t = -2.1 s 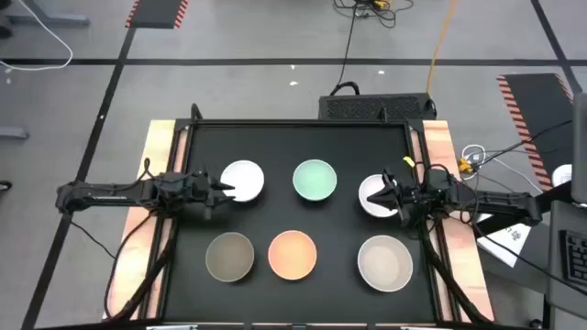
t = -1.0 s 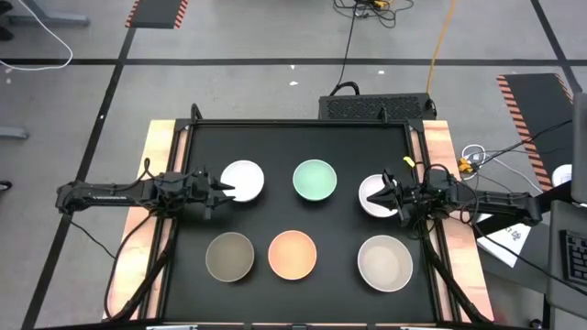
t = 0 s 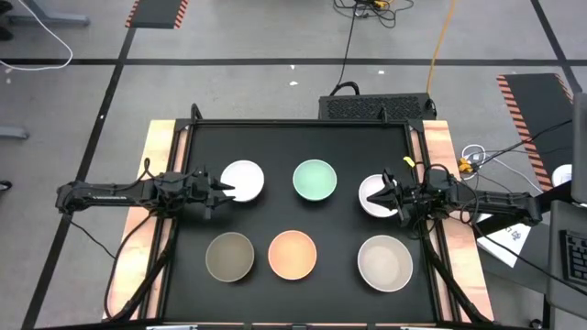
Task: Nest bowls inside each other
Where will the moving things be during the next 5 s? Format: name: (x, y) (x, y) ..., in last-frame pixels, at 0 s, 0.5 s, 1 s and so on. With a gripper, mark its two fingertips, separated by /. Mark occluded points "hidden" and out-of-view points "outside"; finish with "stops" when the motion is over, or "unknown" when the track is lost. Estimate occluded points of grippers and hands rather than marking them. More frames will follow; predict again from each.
left gripper: (235, 188)/(235, 197) (235, 188)/(235, 197) (235, 188)/(235, 197) (235, 188)/(235, 197) (235, 188)/(235, 197) (235, 188)/(235, 197) (232, 181)/(233, 191) (227, 169)/(229, 181) (223, 157)/(226, 171) (220, 152)/(225, 171) (220, 149)/(226, 169)
right gripper: (367, 198)/(367, 200) (367, 198)/(367, 200) (367, 198)/(367, 200) (367, 198)/(367, 200) (367, 198)/(367, 200) (367, 198)/(367, 200) (369, 188)/(368, 193) (371, 172)/(369, 181) (374, 156)/(371, 170) (367, 152)/(363, 168) (369, 148)/(364, 163)

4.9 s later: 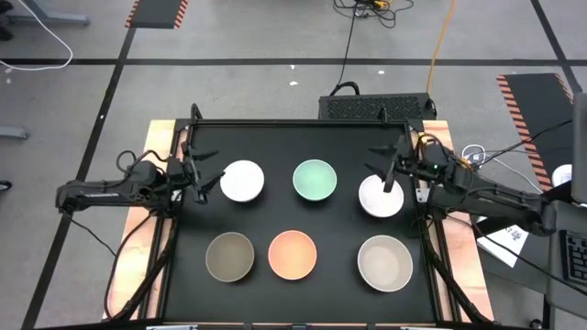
left gripper: (219, 151)/(225, 171) (221, 139)/(231, 159) (221, 140)/(233, 159) (220, 137)/(231, 157) (223, 141)/(232, 160) (220, 149)/(227, 168) (216, 154)/(222, 174) stops
right gripper: (369, 148)/(364, 164) (369, 145)/(363, 159) (379, 148)/(372, 161) (385, 152)/(378, 165) (385, 155)/(380, 168) (384, 157)/(380, 170) (387, 157)/(382, 171) (389, 157)/(385, 171) (393, 157)/(388, 171) (393, 157)/(388, 171) (390, 165)/(385, 177)

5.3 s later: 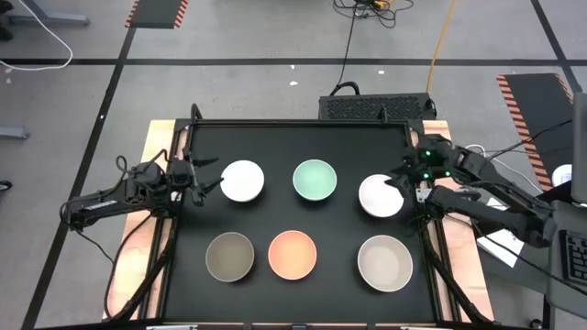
white bowl: (381, 195) (381, 195) (381, 195) (381, 195) (380, 197) (373, 192) (360, 175) (335, 172) (324, 174) (319, 174) (315, 173)
right gripper: (388, 171)/(383, 182) (388, 176)/(384, 187) (391, 180)/(387, 190) (390, 184)/(387, 193) (388, 190)/(386, 195) (384, 185)/(383, 188) (373, 168)/(372, 171) (345, 165)/(345, 168) (331, 165)/(330, 168) (324, 166)/(324, 168) (320, 167)/(320, 170)

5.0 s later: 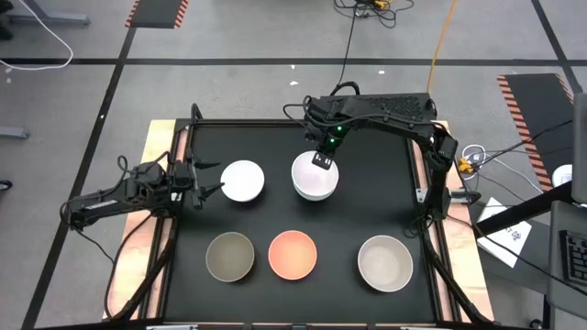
right gripper: (320, 167)/(320, 170) (318, 171)/(318, 174) (317, 174)/(317, 177) (317, 176)/(317, 178) (314, 176)/(314, 179) (313, 175)/(312, 180) (316, 172)/(314, 182) (315, 169)/(314, 181) (322, 167)/(322, 180) (341, 169)/(341, 182) (355, 175)/(356, 187)

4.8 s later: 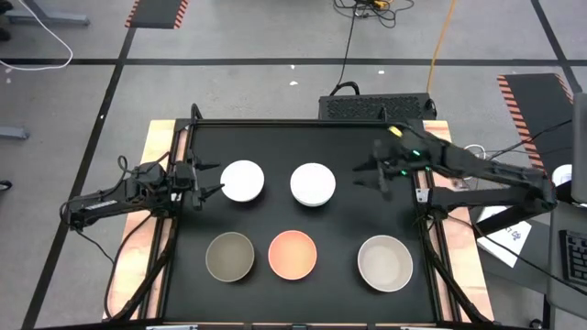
left gripper: (221, 164)/(225, 184) (220, 163)/(224, 182) (219, 161)/(224, 180) (219, 160)/(223, 179) (218, 160)/(222, 179) (218, 157)/(221, 177) (216, 154)/(219, 173) (219, 142)/(231, 158) (233, 161)/(235, 176) (236, 164)/(237, 178) (238, 167)/(239, 181)
right gripper: (352, 170)/(353, 182) (358, 183)/(360, 195) (364, 194)/(366, 205) (368, 198)/(371, 209) (372, 202)/(377, 212) (371, 204)/(377, 214) (373, 212)/(383, 220) stops

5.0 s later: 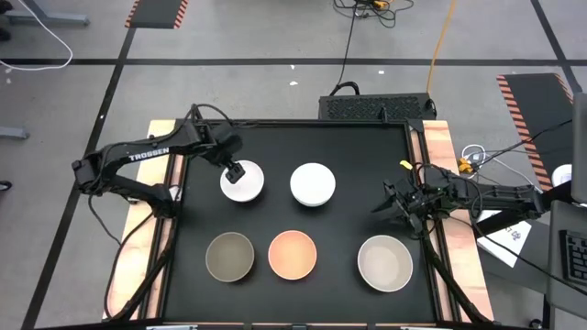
white bowl: (242, 181) (242, 181) (242, 181) (243, 183) (249, 186) (264, 176) (281, 169) (297, 175) (312, 182) (310, 184) (307, 190)
left gripper: (238, 167)/(239, 181) (238, 169)/(238, 183) (238, 171)/(237, 185) (238, 176)/(237, 187) (242, 182)/(241, 185) (254, 173)/(253, 176) (270, 168)/(269, 170) (289, 172)/(288, 175) (307, 176)/(306, 179) (307, 179)/(306, 181) (305, 183)/(305, 186)

